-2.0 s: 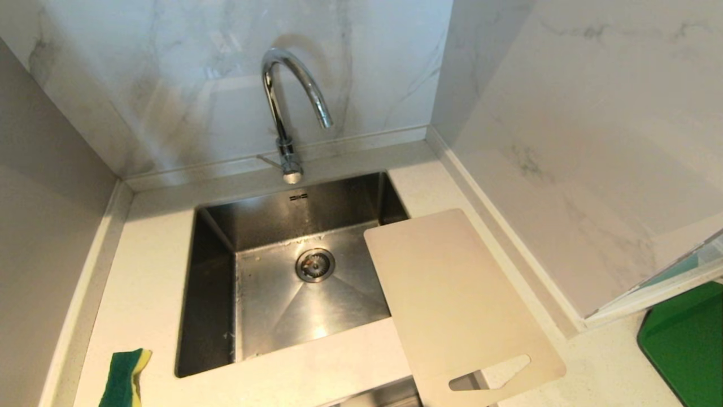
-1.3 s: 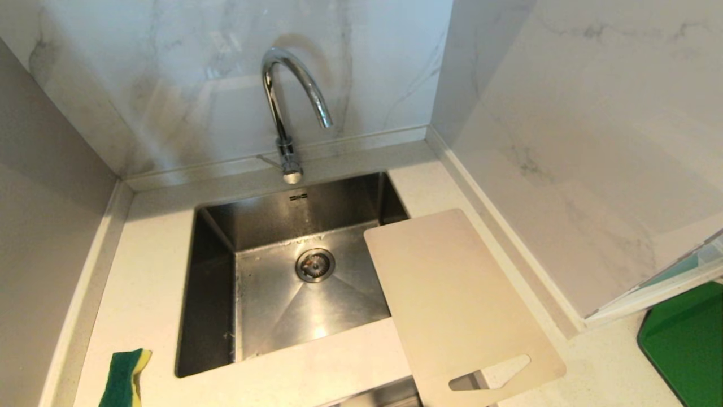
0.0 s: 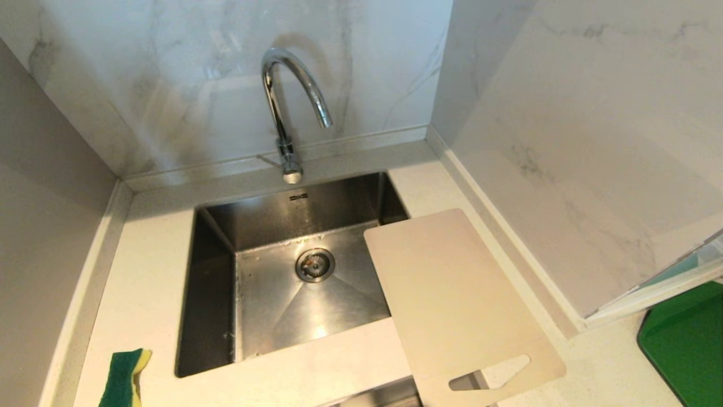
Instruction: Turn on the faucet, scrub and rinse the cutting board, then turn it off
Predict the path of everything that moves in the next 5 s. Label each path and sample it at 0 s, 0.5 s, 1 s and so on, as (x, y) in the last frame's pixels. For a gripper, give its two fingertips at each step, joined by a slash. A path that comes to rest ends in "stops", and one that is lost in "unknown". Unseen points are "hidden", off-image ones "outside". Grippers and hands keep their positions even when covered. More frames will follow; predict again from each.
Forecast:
robot's left gripper: outside outside outside (14, 241)/(16, 241) (103, 217)/(105, 218) (160, 198)/(161, 199) (216, 171)/(217, 171) (247, 164)/(248, 164) (261, 155)/(262, 155) (263, 156)/(264, 156) (254, 156)/(270, 150)

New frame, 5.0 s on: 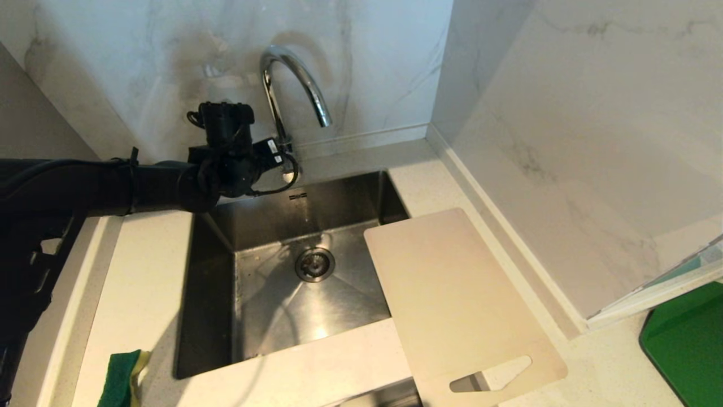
robot's left gripper: (254, 156)/(270, 150) (237, 165)/(270, 150) (233, 169)/(271, 150) (228, 176)/(267, 156) (221, 181)/(260, 161) (220, 189)/(260, 170) (222, 203)/(262, 185) (224, 200)/(265, 182) (218, 165)/(259, 142) (202, 143)/(246, 118) (186, 162)/(235, 136)

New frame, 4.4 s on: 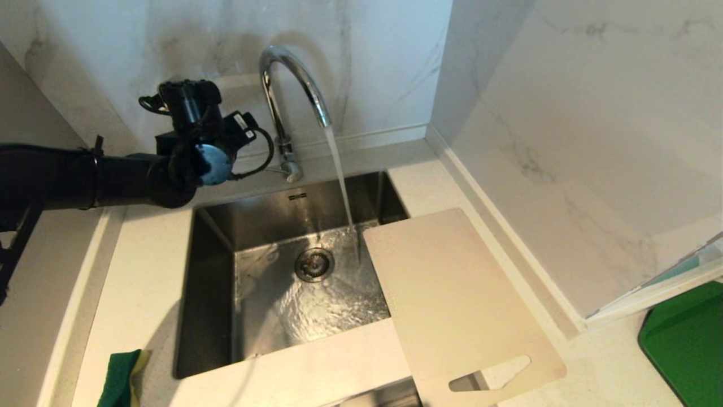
robot's left gripper: (204, 143)/(247, 118) (188, 154)/(236, 128) (185, 182)/(212, 167) (189, 196)/(190, 195) (165, 217)/(166, 217) (114, 224)/(115, 224) (74, 229)/(75, 229) (53, 241)/(54, 241) (30, 268)/(31, 268) outside outside

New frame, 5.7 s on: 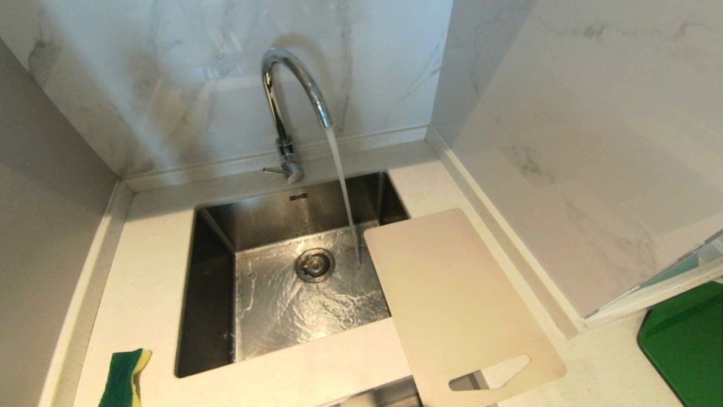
robot's left gripper: outside outside outside outside outside outside outside outside outside (64, 406)/(119, 405) (80, 393)/(140, 390)

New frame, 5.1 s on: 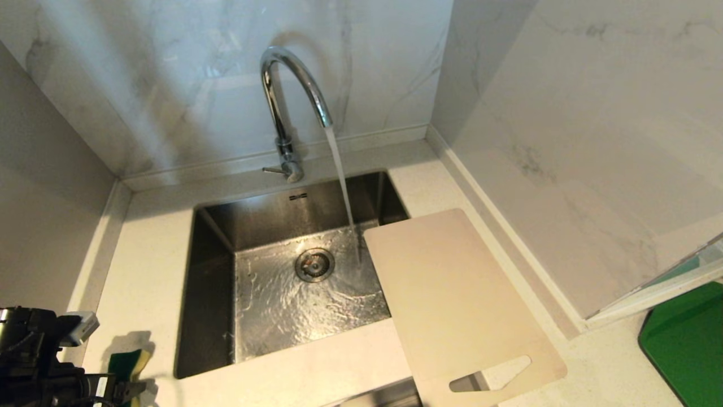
green and yellow sponge: (124, 381) (124, 381) (122, 380) (117, 378) (106, 359) (60, 312) hidden hidden hidden hidden hidden
robot's left gripper: (82, 392)/(142, 389) (84, 391)/(145, 386) (99, 398)/(132, 395) (115, 392)/(116, 392) (108, 371)/(109, 371) (66, 318)/(68, 318) outside outside outside outside outside

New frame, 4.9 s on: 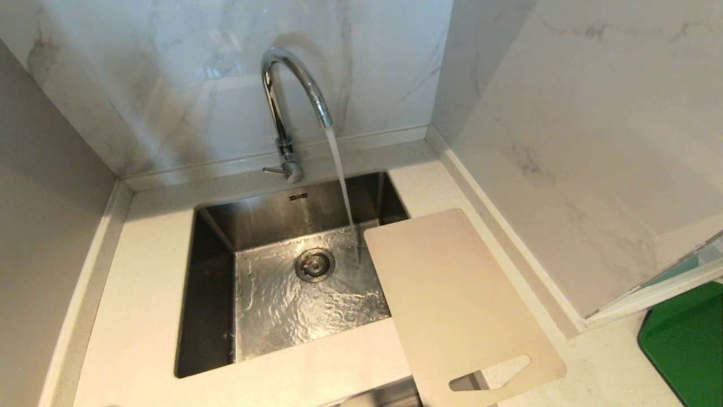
robot's right gripper: outside outside outside outside outside (713, 244)/(715, 244) (610, 309)/(611, 310) (564, 353)/(565, 354) (553, 401)/(554, 402) (529, 391)/(530, 392) (511, 385)/outside

